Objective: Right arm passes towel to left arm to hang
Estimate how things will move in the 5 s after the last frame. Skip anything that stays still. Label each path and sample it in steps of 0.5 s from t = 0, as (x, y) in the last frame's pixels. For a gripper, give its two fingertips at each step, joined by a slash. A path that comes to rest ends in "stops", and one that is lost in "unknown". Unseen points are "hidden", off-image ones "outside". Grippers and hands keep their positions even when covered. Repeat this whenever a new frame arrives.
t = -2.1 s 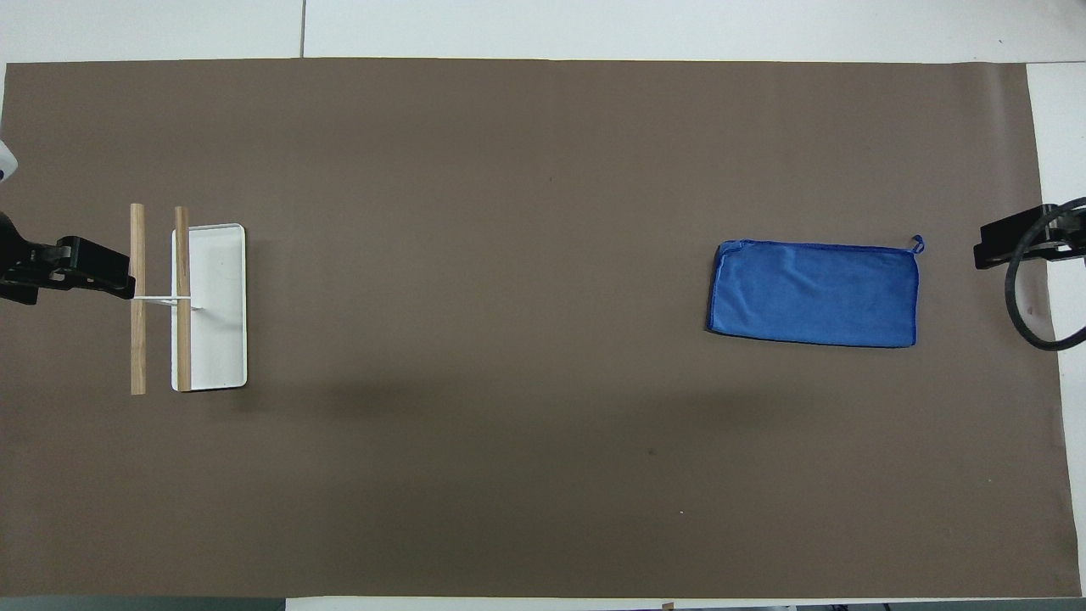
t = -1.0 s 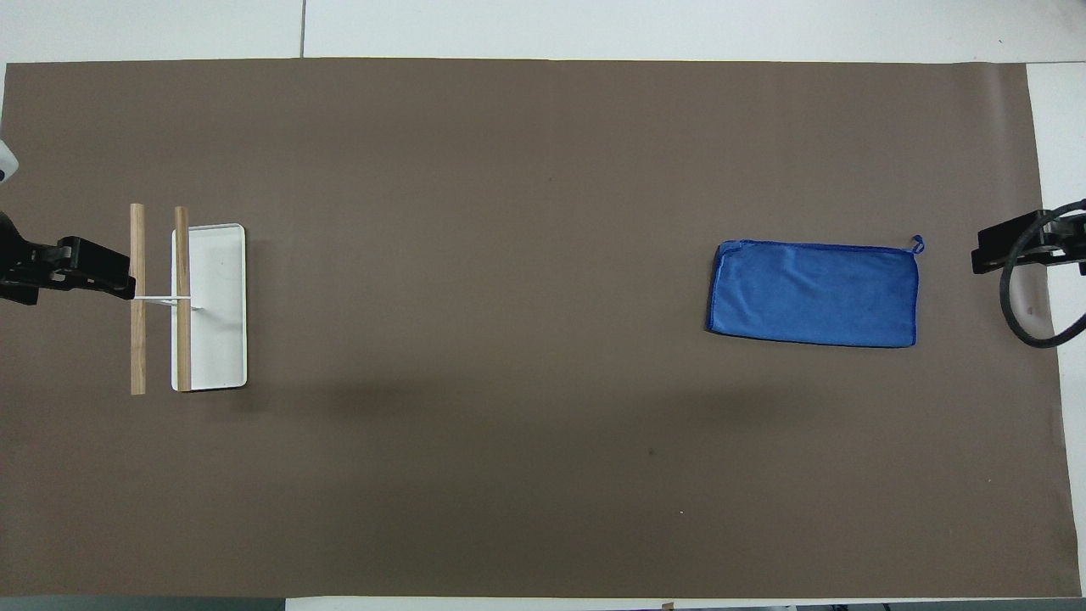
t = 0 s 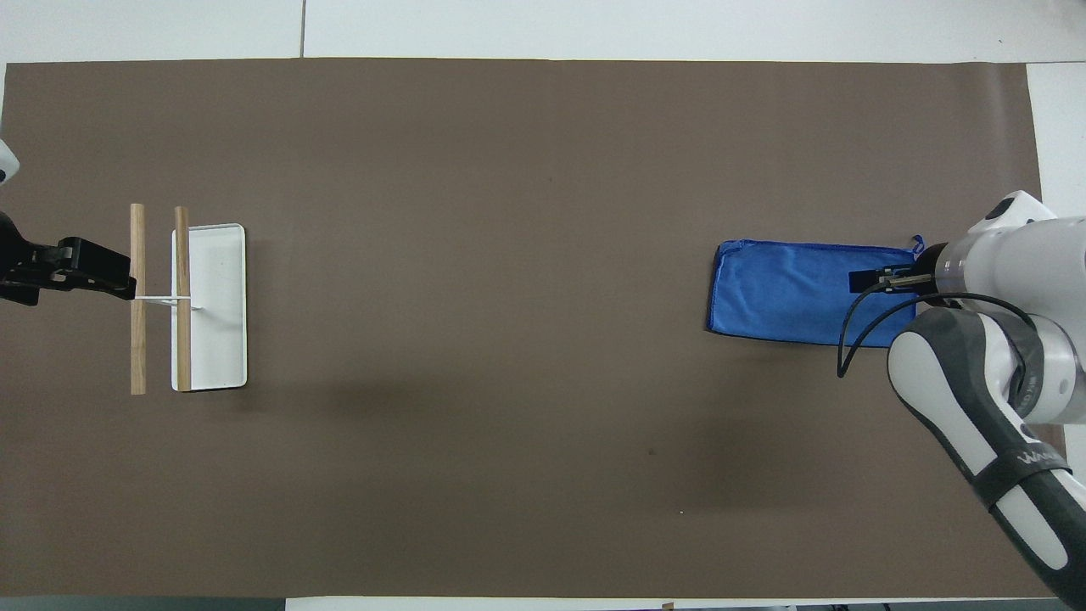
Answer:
blue towel: (816, 294) (816, 294) (817, 293) (818, 292) (809, 270) (653, 256) (479, 255) (405, 259) (389, 256) (388, 255) (355, 258)
robot's left gripper: (129, 290)/(39, 297) (129, 290)/(39, 297) (130, 291)/(41, 298) (132, 292)/(42, 299) (132, 293)/(43, 299) (165, 287)/(82, 299) (272, 257)/(216, 309) (346, 245)/(335, 324) (359, 243)/(363, 292) (357, 260)/(357, 262) (329, 246)/(329, 248)
robot's right gripper: (922, 276)/(856, 282) (893, 290)/(831, 297) (867, 298)/(831, 303) (853, 296)/(851, 296) (831, 267)/(828, 267) (666, 248)/(663, 247) (492, 234)/(490, 232) (437, 221)/(436, 218) (419, 218)/(419, 215) (419, 218)/(419, 215) (435, 235)/(422, 202)

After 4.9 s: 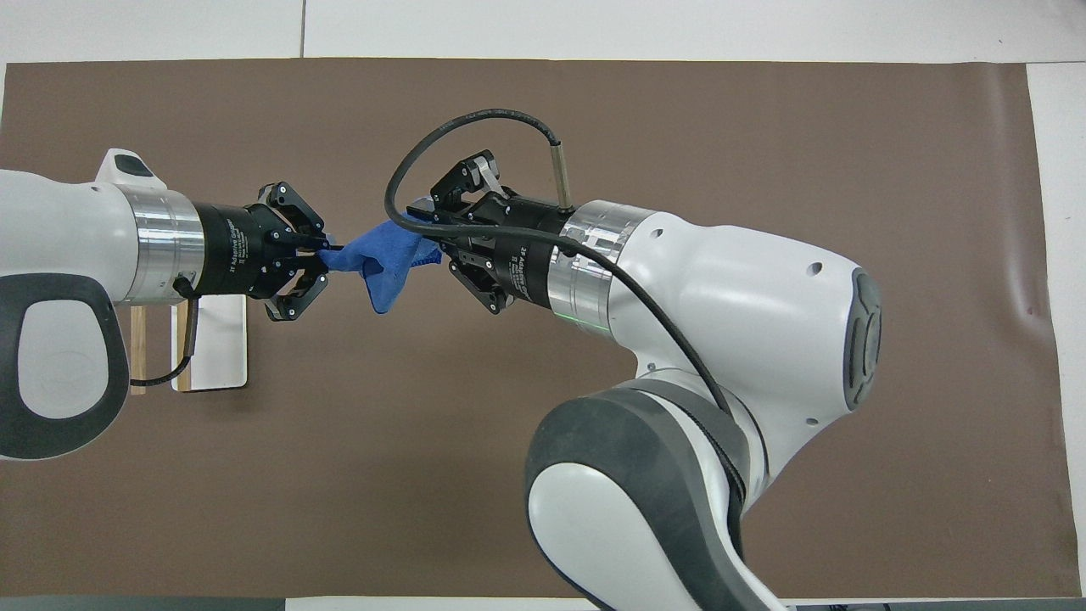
blue towel: (385, 258) (277, 258) (313, 237) (211, 271) (188, 277) (168, 280) (155, 283) (147, 285) (153, 286) (179, 287) (180, 287)
robot's left gripper: (345, 251)/(345, 253) (272, 228)/(272, 229) (208, 220)/(208, 222) (129, 225)/(128, 226) (121, 227)/(120, 227) (62, 241)/(61, 242) (21, 250)/(20, 251) outside outside (19, 246)/outside (140, 272)/(65, 295)
robot's right gripper: (422, 225)/(417, 209) (547, 229)/(503, 178) (733, 231)/(672, 217) (906, 243)/(826, 242) outside/(978, 252) (1074, 249)/(969, 247) (1065, 254)/(961, 251) (1044, 253)/(940, 255) (1048, 256)/(943, 257) stops

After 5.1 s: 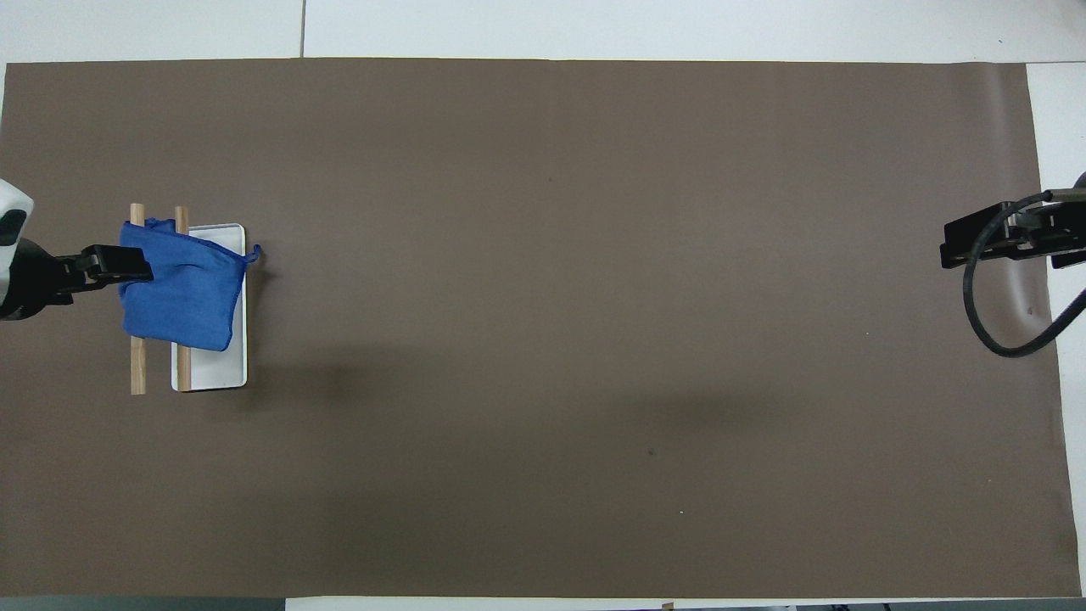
robot's left gripper: (156, 275)/(81, 296) (179, 274)/(94, 288) (186, 281)/(100, 293) (188, 286)/(103, 297) (185, 289)/(100, 299) (184, 290)/(99, 295) (179, 285)/(94, 287) stops

